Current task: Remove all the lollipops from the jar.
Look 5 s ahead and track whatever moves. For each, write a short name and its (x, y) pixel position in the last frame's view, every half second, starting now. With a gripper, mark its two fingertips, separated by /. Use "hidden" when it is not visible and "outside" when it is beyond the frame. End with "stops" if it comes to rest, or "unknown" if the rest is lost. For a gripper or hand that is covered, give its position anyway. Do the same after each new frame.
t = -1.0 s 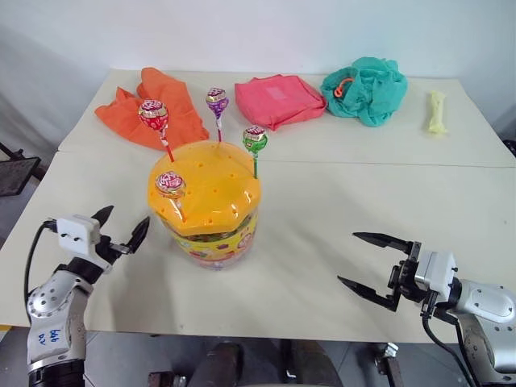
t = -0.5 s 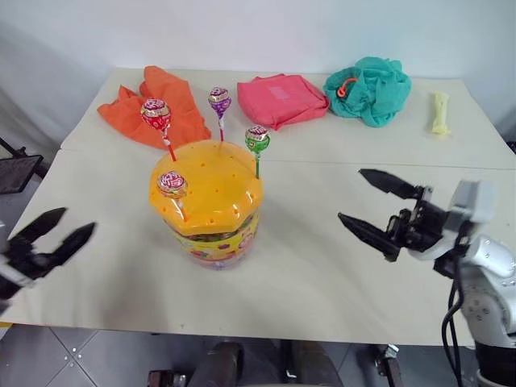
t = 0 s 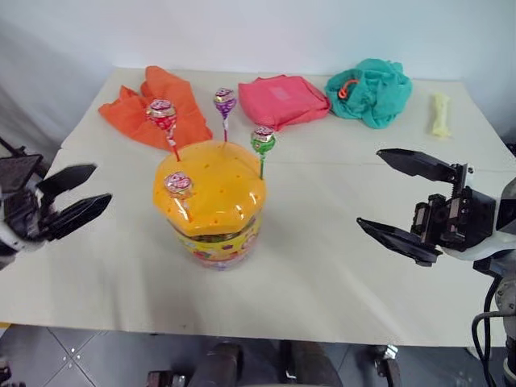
red lollipop: (164, 124) (151, 127) (84, 96) (67, 183) (89, 252) (82, 254) (79, 258) (84, 255) (74, 264) (70, 266) (73, 262)
green lollipop: (263, 147) (252, 148) (248, 149) (246, 146) (254, 144) (249, 145) (243, 146) (313, 86) (389, 233) (352, 212) (355, 213)
orange lollipop: (180, 191) (167, 194) (160, 199) (161, 201) (166, 199) (164, 200) (159, 203) (160, 199) (145, 206) (138, 211) (147, 208)
purple lollipop: (225, 109) (213, 109) (205, 110) (198, 110) (210, 110) (205, 110) (199, 110) (207, 111) (189, 112) (181, 113) (191, 111)
left gripper: (97, 165)/(112, 195) (165, 131)/(165, 164) (93, 99)/(96, 114) (70, 184)/(72, 186) (86, 236)/(92, 241) (53, 184)/(68, 201) (89, 181)/(95, 206) (98, 188)/(102, 214) (124, 227)/(129, 258) (107, 225)/(114, 252) (95, 220)/(104, 246)
right gripper: (376, 152)/(356, 219) (382, 147)/(364, 217) (382, 137)/(362, 208) (367, 145)/(350, 207) (333, 160)/(320, 213) (287, 141)/(277, 193) (244, 152)/(233, 172) (296, 93)/(293, 98) (390, 230)/(388, 238) (337, 157)/(334, 196) (193, 181)/(214, 234)

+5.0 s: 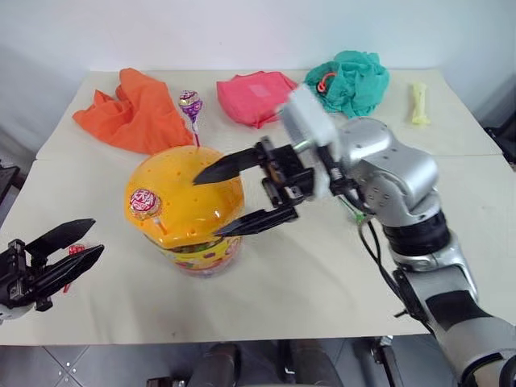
red lollipop: (73, 262) (73, 261) (71, 265) (74, 263) (70, 268) (60, 274) (65, 268) (60, 272) (65, 268) stops
green lollipop: (355, 213) (355, 213) (352, 212) (360, 214) (352, 211) (343, 208) (349, 211) (344, 207) (349, 211) stops
orange lollipop: (147, 208) (148, 206) (174, 109) (370, 164) (429, 223) (392, 239) (401, 244) (396, 240) (401, 244) stops
purple lollipop: (191, 111) (191, 111) (187, 113) (192, 112) (181, 114) (164, 115) (178, 112) (169, 114) (258, 13) (371, 118) (440, 233)
left gripper: (95, 220)/(104, 246) (93, 218)/(102, 244) (103, 201)/(111, 234) (123, 214)/(127, 252) (129, 221)/(131, 259) (63, 179)/(72, 202) (70, 188)/(79, 207) (83, 185)/(93, 207) (107, 166)/(116, 200) (133, 193)/(134, 232) (148, 218)/(142, 260)
right gripper: (193, 181)/(214, 234) (124, 202)/(145, 241) (151, 114)/(157, 130) (366, 162)/(364, 168) (428, 219)/(422, 227) (343, 130)/(338, 161) (210, 99)/(199, 125) (165, 120)/(156, 132) (243, 4)/(239, 10) (359, 121)/(353, 130) (433, 228)/(426, 239)

